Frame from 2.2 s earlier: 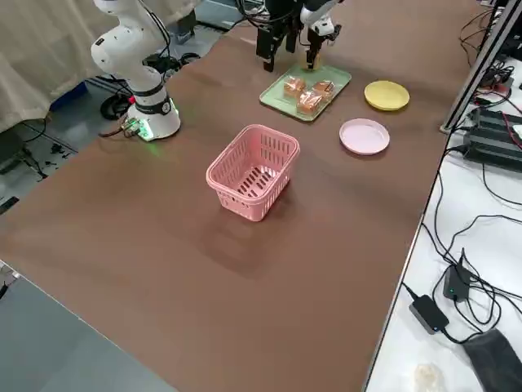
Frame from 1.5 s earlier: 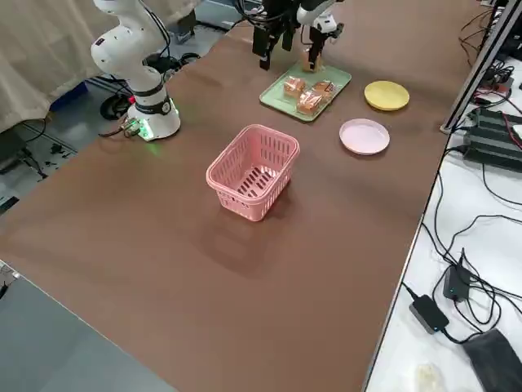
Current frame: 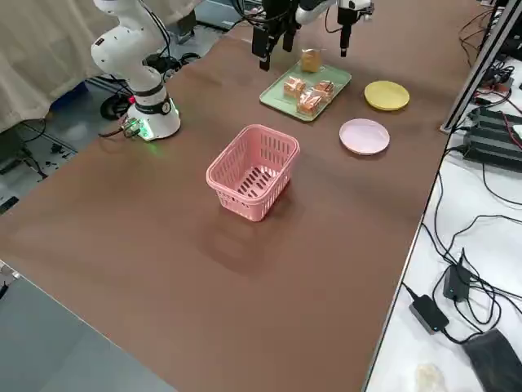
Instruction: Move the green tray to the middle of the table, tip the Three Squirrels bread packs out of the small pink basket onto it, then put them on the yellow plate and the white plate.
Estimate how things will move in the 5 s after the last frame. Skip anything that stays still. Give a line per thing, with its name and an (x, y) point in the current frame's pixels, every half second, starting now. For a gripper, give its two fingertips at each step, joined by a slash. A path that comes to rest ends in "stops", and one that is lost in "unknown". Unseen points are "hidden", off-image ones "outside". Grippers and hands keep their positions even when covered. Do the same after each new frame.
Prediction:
wrapped bread pack: (294, 87) (294, 87) (294, 87) (294, 87) (294, 87) (296, 87) (302, 87) stops
wrapped bread pack: (309, 102) (309, 102) (309, 102) (309, 102) (309, 102) (312, 102) (321, 102) stops
wrapped bread pack: (323, 90) (323, 90) (323, 90) (323, 90) (324, 90) (328, 88) (337, 81) (340, 75) (338, 70) stops
robot's left gripper: (343, 56)/(346, 47) (338, 72)/(340, 63) (331, 86)/(333, 76) (325, 91)/(329, 81) (324, 97)/(328, 87) (329, 95)/(332, 88) (341, 85)/(345, 78) (339, 79)/(343, 71) (338, 73)/(342, 65) (340, 73)/(345, 63) (341, 65)/(346, 54)

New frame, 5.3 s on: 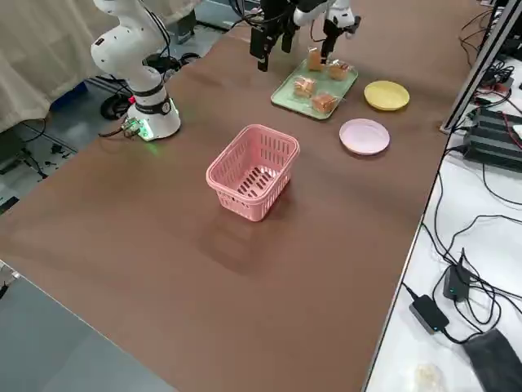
robot's left gripper: (325, 63)/(331, 52) (300, 74)/(308, 63) (302, 76)/(310, 64) (307, 73)/(315, 60) (305, 77)/(313, 64) (306, 81)/(314, 68) (302, 82)/(310, 69) (302, 85)/(309, 72) (314, 71)/(321, 57) (353, 39)/(358, 26) outside
robot's right gripper: (264, 70)/(285, 52) (264, 70)/(285, 52) (264, 70)/(285, 53) (263, 70)/(285, 53) (263, 70)/(285, 53) (263, 70)/(284, 53) (263, 70)/(284, 53) (263, 70)/(284, 53) (263, 70)/(284, 53) (265, 69)/(286, 52) (293, 77)/(308, 61)

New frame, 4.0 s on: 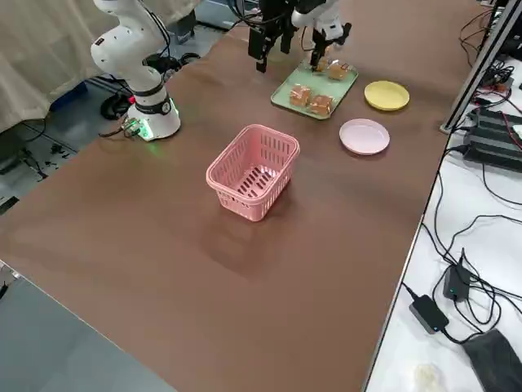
robot's left gripper: (314, 71)/(321, 57) (353, 39)/(358, 26) outside outside outside (376, 15)/(383, 9) (354, 51)/(357, 43) (350, 64)/(353, 55) (343, 72)/(346, 64) stops
robot's right gripper: (263, 70)/(284, 53) (265, 69)/(286, 52) (293, 77)/(308, 61) (306, 89)/(318, 73) (311, 97)/(322, 84) (307, 96)/(317, 85) (301, 98)/(311, 88) (300, 96)/(309, 85) (298, 101)/(307, 90) stops

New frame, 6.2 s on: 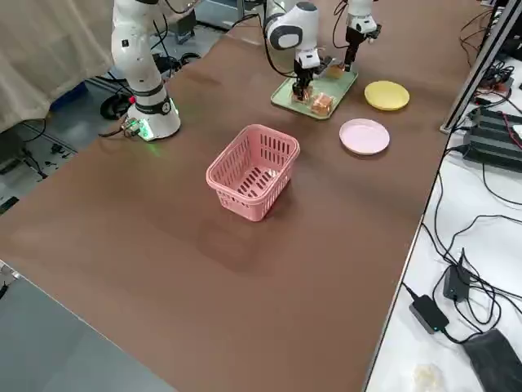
wrapped bread pack: (302, 95) (314, 88) (327, 80) (339, 89) (351, 107) (363, 126) (367, 134) stops
wrapped bread pack: (335, 70) (336, 71) (337, 71) (336, 71) (335, 70) (334, 70) (337, 68) (342, 65) (348, 63) (359, 64) (369, 66)
robot's left gripper: (347, 70)/(352, 61) (342, 71)/(347, 62) (339, 71)/(344, 62) (339, 70)/(346, 61) (336, 68)/(346, 61) (333, 69)/(344, 61) (331, 71)/(341, 64) (334, 72)/(341, 67) (347, 66)/(352, 61) (364, 54)/(367, 49) (387, 56)/(386, 51)
robot's right gripper: (302, 100)/(305, 96) (305, 93)/(309, 89) (320, 86)/(323, 82) (347, 95)/(351, 91) (370, 123)/(373, 119) (368, 135)/(371, 133) (364, 140)/(368, 135) (364, 139)/(375, 126) (363, 128)/(374, 115) (338, 103)/(350, 90) (325, 98)/(338, 87)

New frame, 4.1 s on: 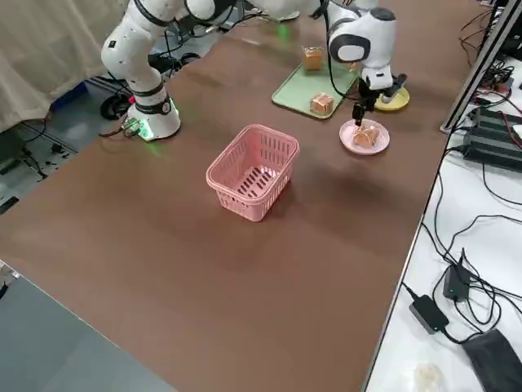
wrapped bread pack: (321, 105) (321, 105) (322, 105) (322, 105) (322, 105) (323, 105) (323, 105) (336, 104) (351, 105) (358, 113) (366, 120)
wrapped bread pack: (349, 62) (361, 65) (372, 67) (382, 69) (390, 72) (392, 79) (394, 85) (393, 91) (391, 96) stops
robot's left gripper: (350, 62)/(355, 58) (367, 54)/(370, 49) (392, 56)/(390, 51) (393, 62)/(391, 58) (395, 73)/(392, 69) (397, 81)/(394, 78) (401, 83)/(397, 81) (393, 92)/(390, 89) (393, 92)/(390, 89) (393, 92)/(389, 89) (401, 80)/(395, 75)
robot's right gripper: (360, 125)/(371, 112) (333, 100)/(346, 87) (325, 98)/(337, 87) (319, 103)/(331, 92) (319, 108)/(330, 97) (319, 110)/(330, 99) (322, 108)/(329, 101) (329, 105)/(336, 98) (351, 109)/(358, 101) (365, 119)/(372, 111) (371, 124)/(377, 117)

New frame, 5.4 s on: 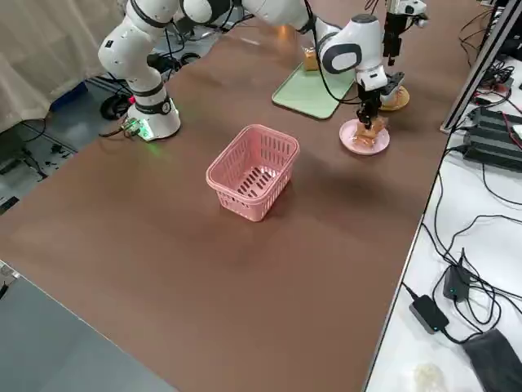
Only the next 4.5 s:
wrapped bread pack: (313, 59) (313, 59) (313, 59) (314, 59) (314, 59) (315, 59) (317, 58) (323, 55) (336, 53) (357, 50)
robot's left gripper: (391, 64)/(386, 56) (358, 53)/(358, 43) (338, 49)/(337, 40) (322, 52)/(319, 44) (317, 51)/(314, 42) (310, 58)/(309, 49) (312, 59)/(311, 53) (316, 58)/(315, 55) (334, 46)/(333, 43) (356, 47)/(354, 44)
robot's right gripper: (370, 128)/(375, 121) (370, 130)/(376, 121) (366, 134)/(377, 119) (371, 129)/(383, 114) (364, 109)/(377, 96) (337, 88)/(349, 71) (295, 75)/(308, 57) (283, 76)/(298, 58) (280, 74)/(295, 56) (280, 74)/(294, 56)

